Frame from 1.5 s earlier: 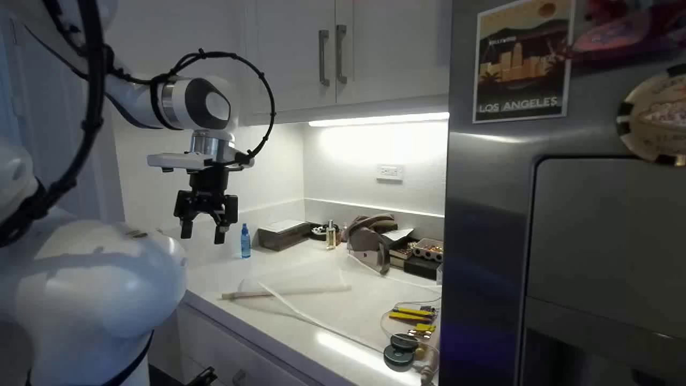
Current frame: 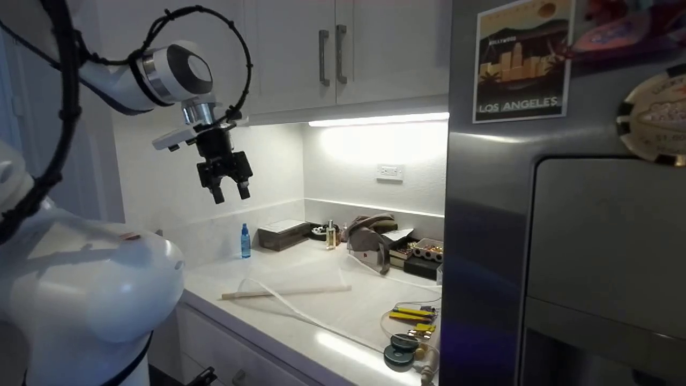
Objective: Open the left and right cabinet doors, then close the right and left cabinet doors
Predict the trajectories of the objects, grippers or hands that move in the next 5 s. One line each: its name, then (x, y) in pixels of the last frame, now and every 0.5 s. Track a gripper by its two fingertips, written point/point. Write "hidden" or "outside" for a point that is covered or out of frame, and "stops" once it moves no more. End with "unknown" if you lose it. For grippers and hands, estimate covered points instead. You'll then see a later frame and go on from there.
gripper: (246, 198)/(222, 202) (265, 165)/(244, 170) (287, 140)/(266, 144) (307, 123)/(284, 126) (308, 99)/(285, 103) (308, 79)/(285, 85) (310, 63)/(287, 71) (313, 55)/(290, 64) (319, 58)/(297, 67) (325, 60)/(303, 70) (330, 67)/(312, 74)

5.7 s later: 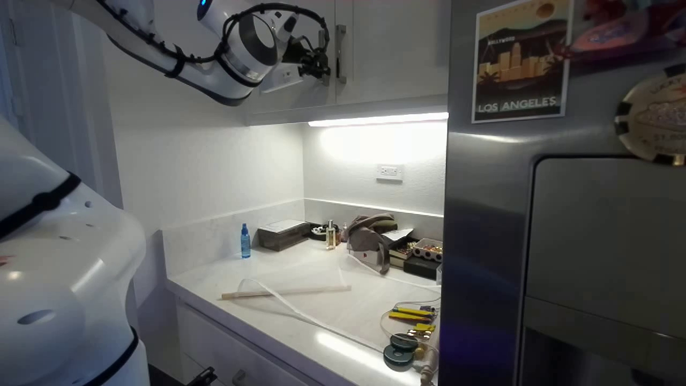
gripper: (328, 71)/(319, 74) (327, 70)/(318, 73) (325, 69)/(316, 72) (325, 68)/(315, 71) (323, 65)/(306, 70) (325, 63)/(301, 70) (325, 72)/(309, 77) (326, 75)/(321, 77) (325, 75)/(320, 77) (321, 75)/(316, 76) (314, 74)/(309, 75)

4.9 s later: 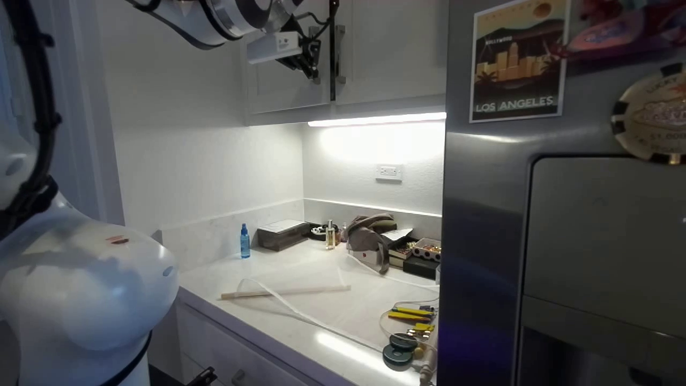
white cabinet door with metal handle: (288, 54) (285, 53) (281, 52) (272, 52) (263, 52) (255, 51) (247, 51) (238, 50) (226, 50) (217, 50) (214, 50)
gripper: (316, 74)/(311, 75) (310, 73)/(304, 74) (306, 73)/(300, 74) (300, 73)/(294, 74) (279, 70)/(273, 71) (233, 66)/(225, 67) (227, 66)/(200, 68) (224, 65)/(186, 64) (190, 63)/(147, 55) (159, 78)/(112, 64) (181, 114)/(135, 101)

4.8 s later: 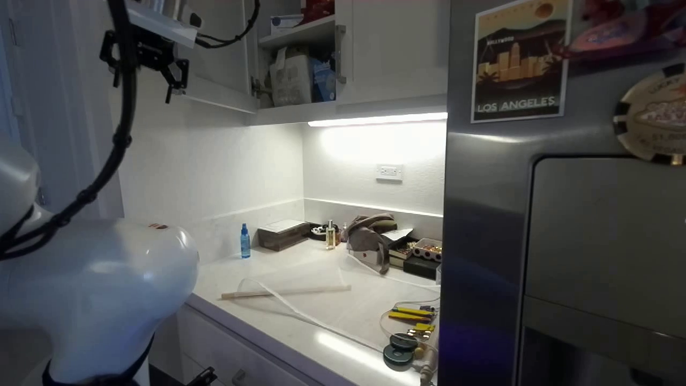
white cabinet door with metal handle: (214, 50) (214, 50) (213, 50) (213, 50) (213, 50) (213, 50) (213, 50) (213, 50) (209, 51) (204, 52) (198, 52)
gripper: (167, 103)/(121, 88) (204, 119)/(159, 109) (239, 108)/(202, 108) (250, 114)/(234, 115) (242, 110)/(242, 110) (244, 86)/(244, 85) (245, 70)/(244, 69) (217, 75)/(216, 74) (195, 67)/(195, 67) (187, 62)/(187, 62) (183, 82)/(183, 82)

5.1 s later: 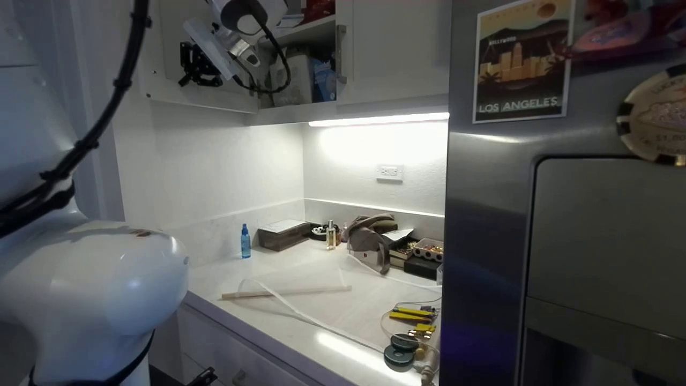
gripper: (183, 85)/(183, 85) (218, 102)/(217, 102) (254, 115)/(246, 113) (272, 111)/(248, 109) (284, 89)/(256, 93) (304, 75)/(278, 82) (331, 69)/(305, 77) (337, 59)/(312, 66) (344, 57)/(318, 63) (346, 66)/(331, 69) (344, 68)/(340, 69)

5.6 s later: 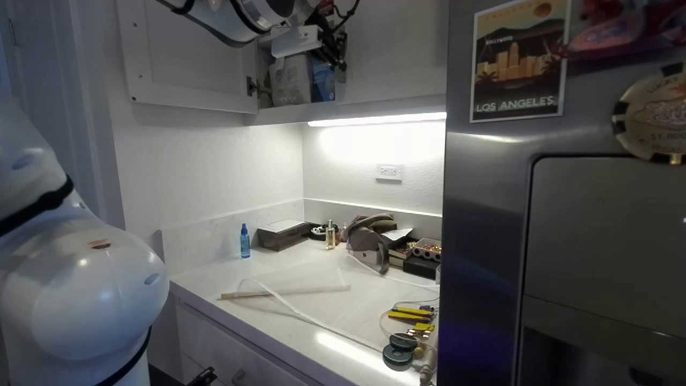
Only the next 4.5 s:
white cabinet door with metal handle: (393, 49) (390, 49) (387, 48) (384, 47) (381, 46) stops
gripper: (344, 67)/(339, 68) (339, 65)/(334, 66) (333, 62)/(328, 63) (328, 57)/(323, 58) (324, 49)/(319, 51) (327, 47)/(318, 50) (345, 33)/(319, 46) (354, 31)/(324, 49) (357, 31)/(325, 46) (361, 32)/(325, 44)

